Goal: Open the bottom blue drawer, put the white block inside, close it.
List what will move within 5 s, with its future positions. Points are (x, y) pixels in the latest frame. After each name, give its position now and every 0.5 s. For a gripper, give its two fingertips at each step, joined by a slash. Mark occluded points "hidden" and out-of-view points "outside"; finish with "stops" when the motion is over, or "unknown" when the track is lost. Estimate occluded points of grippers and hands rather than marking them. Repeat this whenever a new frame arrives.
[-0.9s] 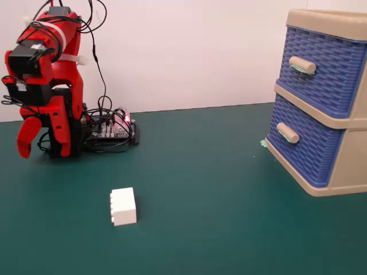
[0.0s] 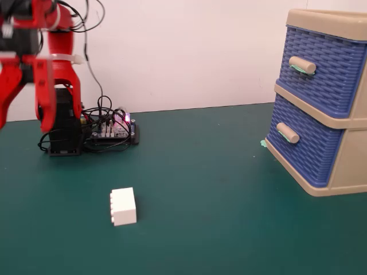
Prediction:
white block: (123, 206) (123, 206) (123, 206) (123, 206) (123, 206) (123, 206) (123, 206) (123, 206) (124, 199) (128, 181) (131, 163)
blue drawer: (341, 137) (341, 137) (341, 137) (341, 137) (341, 137) (293, 138) (278, 139) (275, 139) stops
gripper: (2, 142)/(38, 141) (168, 148)/(188, 132) (242, 158)/(247, 134) (293, 140)/(291, 115) (301, 134)/(302, 127) (253, 140)/(255, 135) (189, 145)/(196, 132) (120, 176)/(148, 169) (110, 212)/(141, 204) (114, 228)/(143, 220) (130, 218)/(145, 213)

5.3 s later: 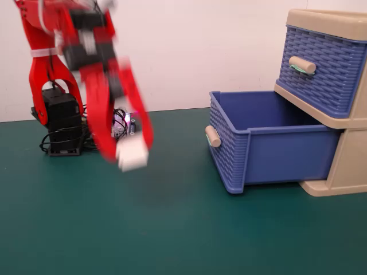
white block: (132, 152) (215, 124) hidden hidden hidden hidden hidden hidden hidden hidden hidden
blue drawer: (273, 139) (273, 139) (273, 139) (275, 139) (296, 138) (327, 138) (341, 137) stops
gripper: (136, 168)/(154, 161) (257, 71)/(268, 59) (242, 79)/(262, 61) (200, 111)/(221, 103) (220, 131)/(241, 123) (282, 135)/(298, 119) (250, 92)/(273, 74) (35, 150)/(66, 149) (40, 165)/(67, 163) stops

